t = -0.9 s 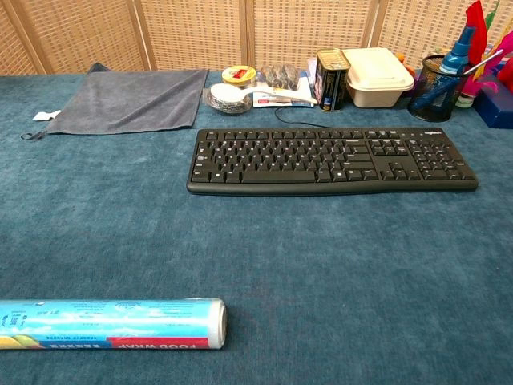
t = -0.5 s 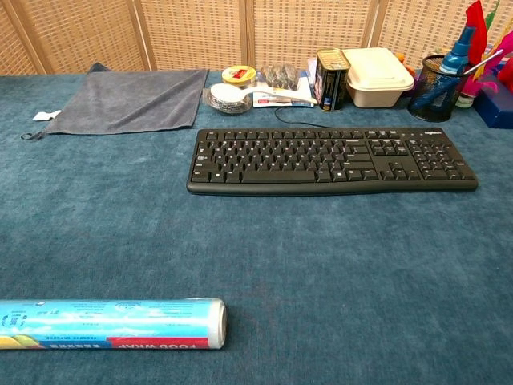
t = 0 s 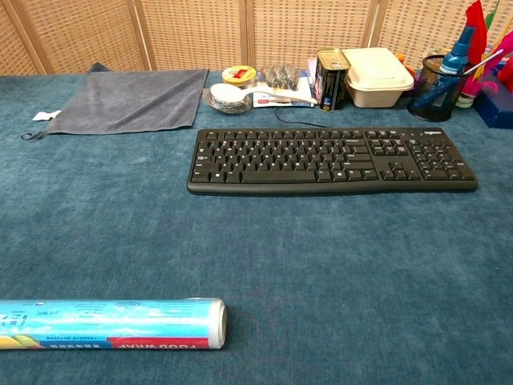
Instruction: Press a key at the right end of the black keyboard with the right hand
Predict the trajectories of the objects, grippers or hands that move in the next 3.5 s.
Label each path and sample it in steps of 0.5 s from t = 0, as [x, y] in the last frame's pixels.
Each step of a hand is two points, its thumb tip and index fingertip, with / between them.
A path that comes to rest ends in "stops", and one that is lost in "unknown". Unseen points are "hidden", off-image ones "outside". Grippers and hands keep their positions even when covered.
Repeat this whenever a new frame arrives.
white five-fingered robot hand: outside outside [474, 154]/[436, 159] [470, 164]/[436, 169] [473, 169]/[440, 175] [477, 168]/[443, 173] [511, 107]/[491, 108] outside

